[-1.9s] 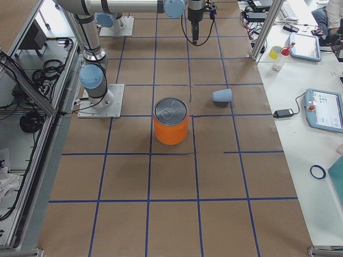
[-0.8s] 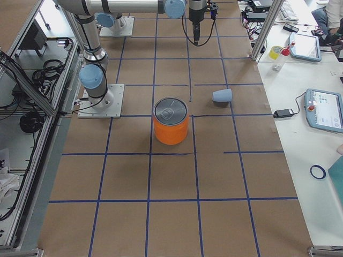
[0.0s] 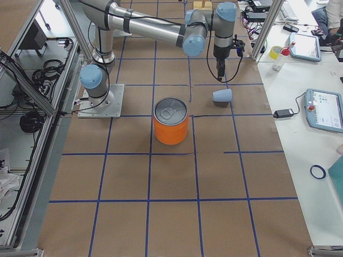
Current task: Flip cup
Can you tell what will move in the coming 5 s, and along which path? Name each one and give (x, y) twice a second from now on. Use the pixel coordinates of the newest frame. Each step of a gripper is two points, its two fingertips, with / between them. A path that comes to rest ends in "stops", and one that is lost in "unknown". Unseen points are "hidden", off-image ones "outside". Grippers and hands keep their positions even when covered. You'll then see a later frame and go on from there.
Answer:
light blue cup: (222, 96) (222, 96) (222, 96) (222, 96) (222, 96) (222, 96) (222, 96) (222, 96) (222, 96) (219, 89) (216, 77)
robot's right gripper: (219, 67)/(219, 78) (223, 82)/(225, 94) (224, 86)/(226, 98) (223, 87)/(226, 99) (225, 91)/(228, 102) (225, 91)/(228, 102) (226, 92)/(228, 103) (227, 92)/(227, 103) (227, 95)/(227, 102) (226, 91)/(226, 94) (222, 76)/(224, 79)

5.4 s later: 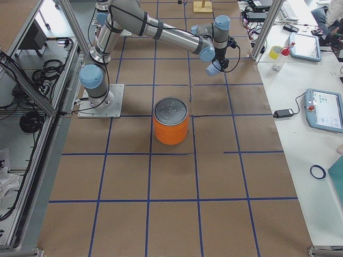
light blue cup: (214, 68) (205, 66) (202, 65) (200, 64) (199, 62) (199, 59) (198, 57) (196, 55) (194, 53) stops
robot's right gripper: (217, 68)/(220, 70) (205, 65)/(209, 67) (199, 63)/(202, 64) (199, 63)/(202, 65) (197, 62)/(201, 63) (199, 58)/(202, 59) (196, 55)/(200, 56) (194, 54)/(198, 54) (193, 53)/(197, 53) (191, 52)/(195, 52) (190, 51)/(194, 52)

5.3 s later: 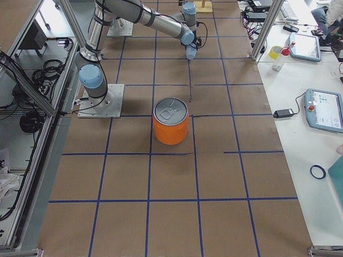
robot's right gripper: (190, 51)/(194, 51) (189, 50)/(193, 50) (188, 48)/(194, 49) (188, 47)/(195, 48) (191, 48)/(199, 49) (191, 46)/(200, 49) (191, 43)/(200, 47) (194, 37)/(202, 43) (190, 30)/(196, 39) (184, 25)/(189, 36) (185, 24)/(189, 34)

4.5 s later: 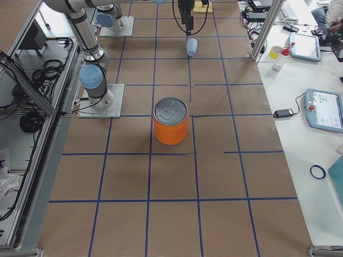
robot's left gripper: (180, 1)/(181, 8) (180, 1)/(181, 9) (185, 3)/(184, 10) (192, 13)/(191, 18) (195, 25)/(193, 28) (196, 36)/(195, 37) (195, 41)/(194, 41) (193, 44)/(193, 43) (190, 46)/(192, 45) (190, 45)/(191, 44) (191, 41)/(192, 41)
robot's right gripper: (184, 25)/(189, 36) (185, 24)/(189, 34) (185, 24)/(188, 34) (190, 23)/(190, 34) (192, 24)/(192, 35) stops

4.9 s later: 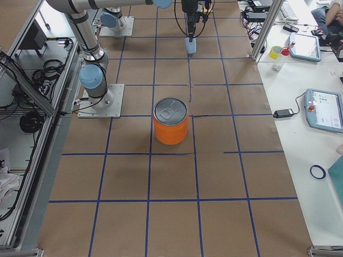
light blue cup: (191, 45) (195, 35) (199, 26) (204, 17) (204, 17) (203, 21) (202, 20) (203, 21) (204, 22) stops
robot's left gripper: (191, 43)/(191, 43) (195, 34)/(195, 34) (198, 24)/(198, 24) (203, 16)/(203, 16) (203, 20)/(203, 20) (202, 22)/(202, 23) (201, 23)/(201, 23) (202, 23)/(202, 24) (203, 24)/(203, 25) (206, 20)/(205, 25) (207, 7)/(205, 14)

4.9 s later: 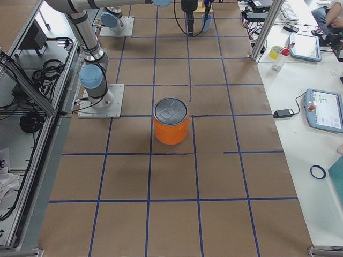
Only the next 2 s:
robot's left gripper: (208, 10)/(206, 18) outside/(199, 3) outside outside outside

